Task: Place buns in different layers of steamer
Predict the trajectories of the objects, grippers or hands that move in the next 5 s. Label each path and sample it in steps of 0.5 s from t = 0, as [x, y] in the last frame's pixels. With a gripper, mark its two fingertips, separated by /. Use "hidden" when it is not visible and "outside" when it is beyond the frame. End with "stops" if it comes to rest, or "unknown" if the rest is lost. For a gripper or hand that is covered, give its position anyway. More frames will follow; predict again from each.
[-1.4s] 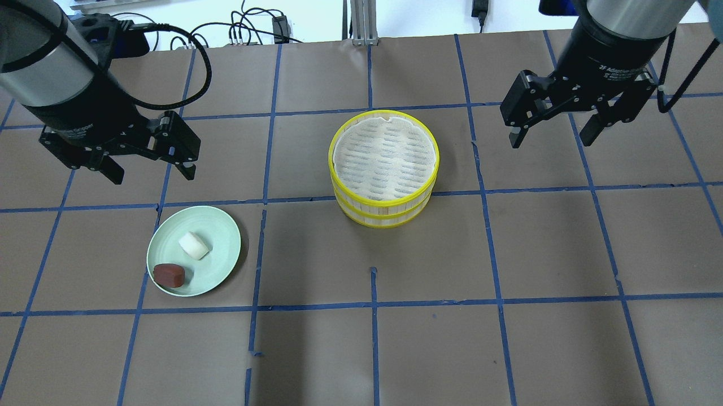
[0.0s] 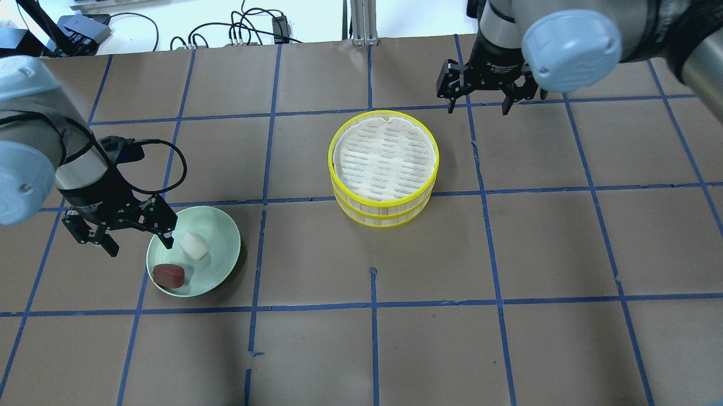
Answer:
white bun: [194, 245] [194, 245] [194, 245] [203, 232] [224, 201] [249, 170] [310, 148] [361, 149] [355, 153] hidden hidden
yellow-rimmed steamer layer: [384, 162] [384, 162] [384, 162] [389, 158] [400, 148] [416, 139] [479, 141] [505, 147] [496, 149] [453, 147] [414, 145]
robot's left gripper: [120, 251]/[171, 244] [148, 248]/[190, 242] [164, 230]/[204, 223] [179, 245]/[215, 238] [196, 231]/[205, 229] [244, 167]/[249, 166] [306, 138]/[309, 137] [358, 147]/[362, 145] [336, 151]/[364, 141] [301, 154]/[341, 148] [213, 203]/[254, 204]
robot's right gripper: [455, 109]/[505, 111] [425, 136]/[469, 139] [424, 151]/[463, 154] [437, 162]/[445, 163] [437, 162]/[442, 162] [472, 136]/[476, 136] [547, 124]/[551, 124] [556, 133]/[560, 132] [554, 134]/[558, 134] [533, 134]/[538, 133] [462, 147]/[466, 148]

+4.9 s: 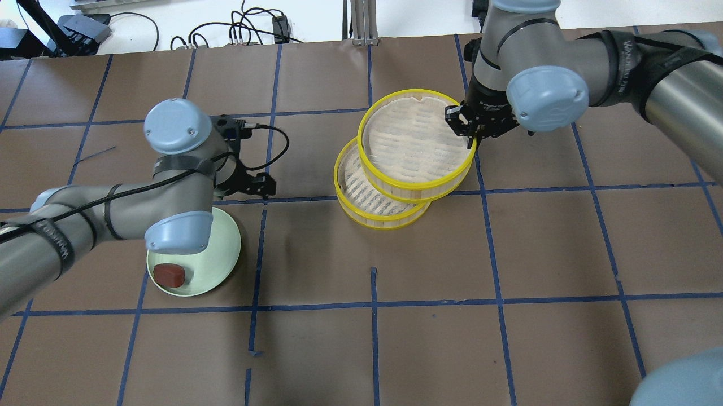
reddish-brown bun: [169, 275] [169, 275] [169, 275] [171, 275] [180, 245] [197, 192] [226, 162] [348, 150] [390, 160] [397, 180] [399, 186]
yellow-rimmed steamer layer: [417, 145] [397, 153] [387, 158] [385, 160] [385, 163] stops
robot's left gripper: [229, 194]/[269, 194] [169, 240]/[211, 241] [151, 258]/[192, 259] [162, 267]/[187, 268] [176, 243]/[180, 243] [197, 181]/[200, 181] [260, 143]/[263, 141] [351, 138]/[354, 135] [382, 152]/[393, 143] [321, 131]/[362, 111] [204, 130]/[249, 121]
robot's right gripper: [471, 144]/[476, 145] [441, 158]/[445, 158] [439, 160]/[443, 161] [436, 163]/[440, 163] [437, 169]/[441, 169] [431, 164]/[452, 166] [468, 121]/[516, 125] [509, 101]/[570, 99] [508, 116]/[570, 111] stops

